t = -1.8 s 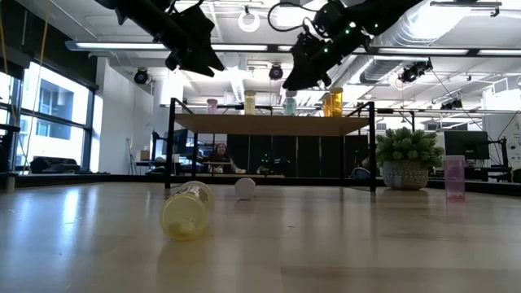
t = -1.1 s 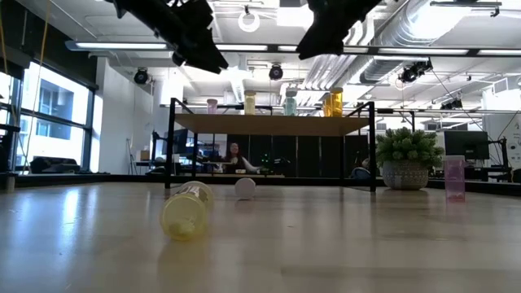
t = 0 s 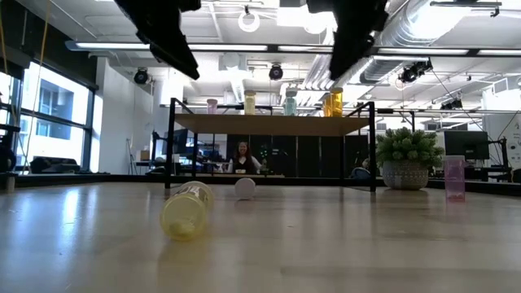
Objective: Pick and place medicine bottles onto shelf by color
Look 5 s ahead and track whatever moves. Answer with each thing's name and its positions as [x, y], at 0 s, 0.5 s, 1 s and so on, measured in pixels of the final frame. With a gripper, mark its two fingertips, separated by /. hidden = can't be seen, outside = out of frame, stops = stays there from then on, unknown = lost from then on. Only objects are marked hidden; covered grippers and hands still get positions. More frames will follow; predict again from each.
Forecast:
robot's left gripper: [197, 77]/[196, 69] [171, 56]/[159, 37] [151, 40]/[133, 14] [152, 37]/[135, 8] [153, 37]/[137, 8] [159, 38]/[145, 13] [186, 43]/[179, 27] [198, 56]/[196, 46] [203, 68]/[205, 62] [206, 72]/[210, 67] [207, 74]/[210, 68]
robot's right gripper: [332, 71]/[333, 80] [378, 83]/[379, 84] [447, 104]/[450, 100] [509, 130]/[513, 125] [500, 139]/[507, 142] [482, 159]/[486, 161] [464, 163]/[472, 162] [462, 177]/[472, 178] [447, 185]/[458, 185] [438, 188]/[448, 188] [439, 191]/[444, 192]

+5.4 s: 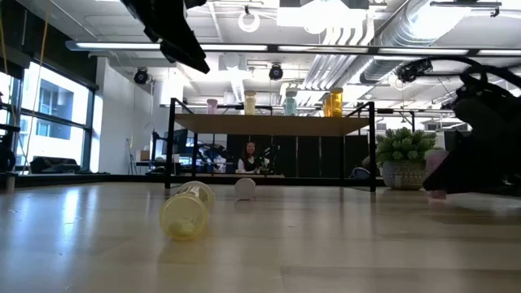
pink medicine bottle: [436, 173] [370, 134] [317, 63] [271, 27] [208, 41] [199, 63] [202, 69] [202, 68] [201, 67] [201, 73] [201, 83]
robot's left gripper: [207, 71]/[204, 60] [199, 68]/[195, 46] [180, 58]/[170, 24] [183, 55]/[169, 10] [189, 67]/[174, 28] [201, 58]/[183, 19] [209, 71]/[197, 37] [209, 74]/[197, 40] [208, 71]/[198, 44] [206, 65]/[200, 50] [204, 70]/[198, 55]
robot's right gripper: [422, 189]/[426, 192] [358, 147]/[361, 154] [303, 61]/[305, 74] [263, 24]/[265, 43] [191, 40]/[194, 60] [189, 72]/[192, 87] [184, 59]/[186, 74] [192, 72]/[194, 85] [192, 72]/[194, 85] [192, 72]/[194, 85] [197, 78]/[201, 100]

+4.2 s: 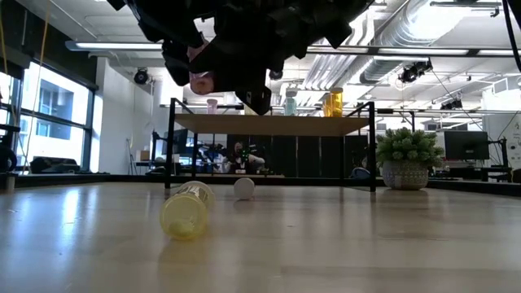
pink medicine bottle: [201, 68] [201, 77] [201, 87] [201, 97] [202, 88] [204, 80] [205, 72] [205, 82] [207, 94] [209, 104] [209, 104]
robot's left gripper: [207, 67]/[199, 48] [206, 66]/[200, 50] [203, 83]/[199, 71] [203, 91]/[201, 80] [199, 99]/[198, 90] [197, 87]/[197, 81] [204, 66]/[207, 63] [205, 72]/[209, 71] [207, 93]/[211, 92] [207, 97]/[211, 96] [207, 100]/[211, 99]
robot's right gripper: [192, 72]/[194, 85] [192, 73]/[194, 86] [207, 77]/[212, 102] [226, 71]/[230, 95] [253, 74]/[258, 94] [279, 55]/[284, 68] [291, 30]/[297, 41] [295, 46]/[301, 54] [299, 54]/[305, 61] stops

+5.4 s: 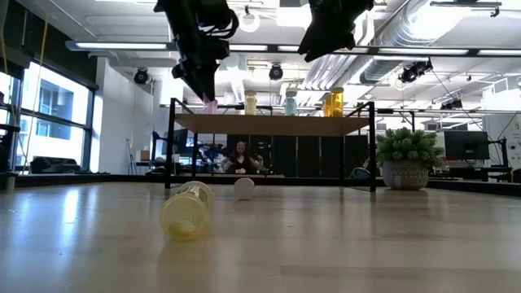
robot's left gripper: [206, 102]/[211, 100] [205, 97]/[211, 95] [202, 75]/[208, 72] [194, 63]/[197, 57] [172, 71]/[172, 61] [143, 73]/[137, 60] [118, 74]/[107, 60] [114, 77]/[102, 64] [110, 80]/[99, 68] stops
robot's right gripper: [299, 55]/[305, 62] [299, 55]/[305, 62] [299, 53]/[306, 62] [301, 43]/[308, 56] [295, 49]/[305, 67] outside/[263, 21] outside outside/[236, 6] [161, 58]/[204, 99] [171, 152]/[219, 179] [169, 203]/[220, 224]

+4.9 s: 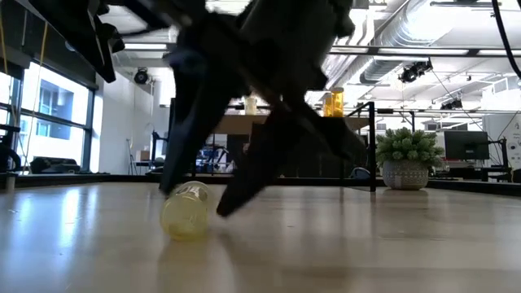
yellow medicine bottle: [186, 211] [197, 209] [211, 208] [212, 208] [205, 160] [168, 38] [189, 13] [199, 18] [203, 27] stops
robot's left gripper: [111, 80]/[100, 67] [110, 80]/[98, 67] [64, 79]/[43, 58] [59, 80]/[38, 60] [44, 73]/[10, 47] [92, 35]/outside [170, 7]/outside [195, 23]/[181, 3] [198, 36]/[187, 17] [199, 36]/[188, 18] [197, 33]/[191, 22]
robot's right gripper: [169, 190]/[219, 212] [196, 231]/[240, 244] [226, 245]/[253, 250] [226, 236]/[249, 241] [202, 167]/[223, 178] [159, 42]/[176, 61] [190, 1]/[200, 17] [203, 45]/[211, 53] [207, 35]/[214, 43] [202, 32]/[209, 40] [202, 32]/[209, 40]

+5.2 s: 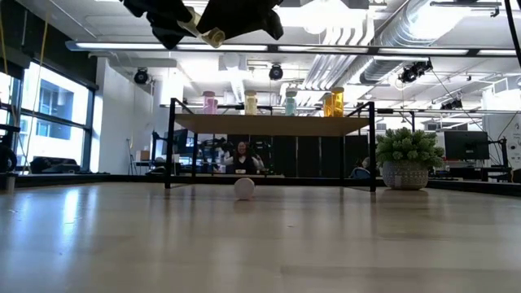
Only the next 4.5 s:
yellow medicine bottle: [200, 27] [198, 30] [182, 63] [172, 69] [151, 64] [166, 50] [185, 32] [197, 22] [203, 18] [204, 18]
robot's left gripper: [197, 33]/[191, 22] [194, 36]/[187, 25] [178, 65]/[172, 58] [168, 70]/[164, 65] [147, 65]/[143, 59] [159, 53]/[155, 45] [184, 30]/[179, 21] [190, 25]/[185, 16] [200, 19]/[195, 11] [201, 19]/[196, 11]
robot's right gripper: [202, 32]/[209, 40] [202, 32]/[213, 44] [225, 29]/[234, 41] [243, 35]/[248, 43] [236, 21]/[233, 33] [210, 28]/[209, 39] [205, 25]/[206, 36] [196, 10]/[199, 25] [201, 19]/[204, 32] [201, 22]/[203, 29]

